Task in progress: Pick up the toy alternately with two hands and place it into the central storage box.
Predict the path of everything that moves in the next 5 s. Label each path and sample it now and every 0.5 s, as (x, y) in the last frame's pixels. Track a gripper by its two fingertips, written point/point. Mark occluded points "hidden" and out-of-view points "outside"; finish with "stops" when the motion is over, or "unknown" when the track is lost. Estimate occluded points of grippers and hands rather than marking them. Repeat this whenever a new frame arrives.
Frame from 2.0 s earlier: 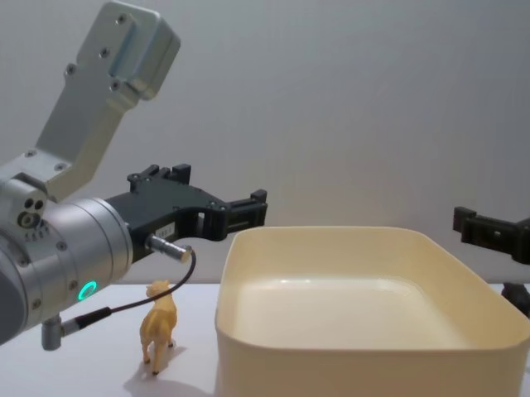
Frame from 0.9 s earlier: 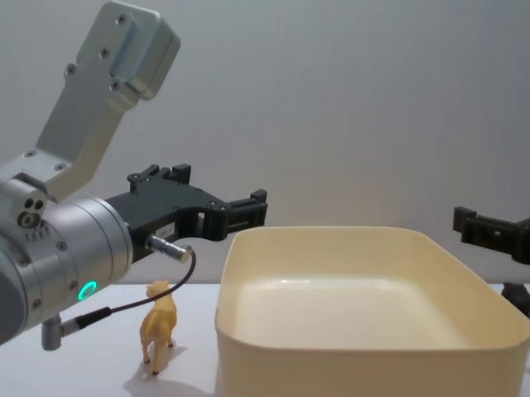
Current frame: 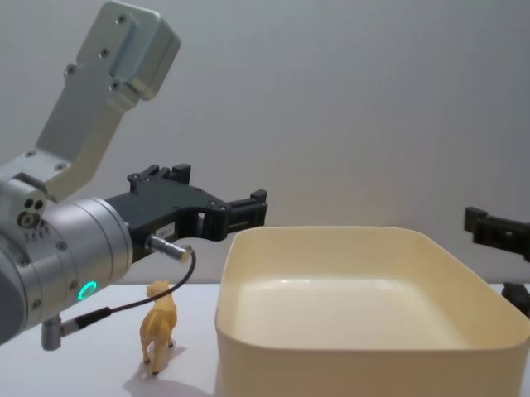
orange striped toy tiger: hidden hidden hidden hidden hidden hidden hidden hidden (447, 227) (416, 325) (422, 330)
right gripper: (471, 220)/(528, 206) outside outside outside outside outside outside outside (436, 172)/(469, 166) (407, 159)/(452, 153) (434, 157)/(486, 148)

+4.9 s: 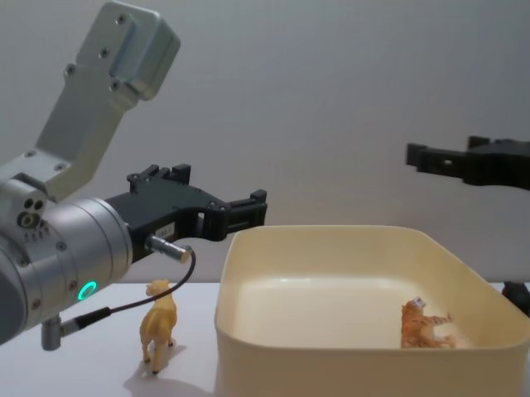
black toy panther: (523, 307) (523, 307) (523, 307) (523, 307) (525, 302) (525, 304) (523, 305) (526, 275) (526, 232) (507, 221) (470, 267)
right gripper: (413, 155)/(475, 146) (515, 165)/(528, 156) outside outside outside outside outside outside outside (502, 193)/(515, 189) (443, 178)/(476, 176)

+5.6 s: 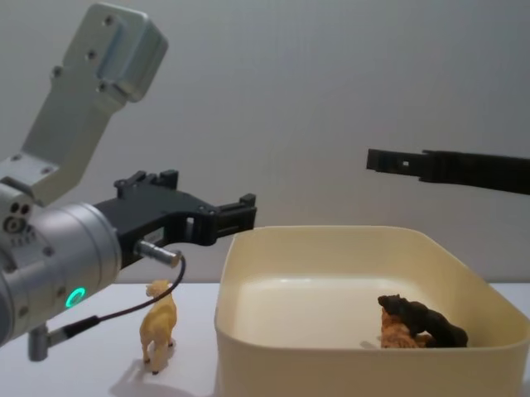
yellow toy animal: (158, 323) (158, 323) (158, 323) (158, 323) (158, 323) (158, 323) (158, 323) (159, 320) (162, 311) (173, 264) (201, 253)
left gripper: (170, 181)/(249, 208) (104, 222)/(190, 242) (95, 274)/(177, 292) (114, 303)/(186, 321) (100, 314)/(167, 330) (110, 315)/(173, 329) (129, 317)/(183, 330) (147, 319)/(179, 327) (157, 311)/(179, 318) (168, 267)/(191, 273) (191, 234)/(216, 242)

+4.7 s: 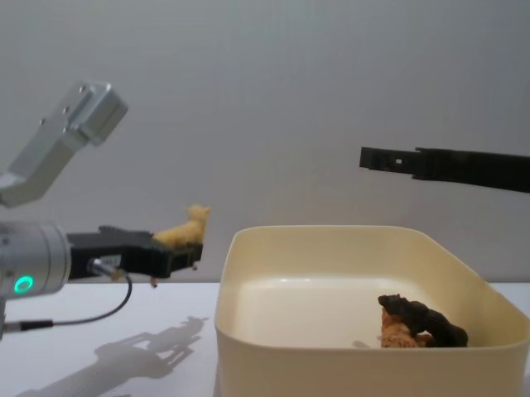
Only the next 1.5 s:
yellow toy animal: (178, 242) (216, 260) (254, 278) (284, 292)
left gripper: (174, 246)/(197, 252) (203, 226)/(229, 236) (232, 207)/(260, 219) (256, 191)/(286, 206)

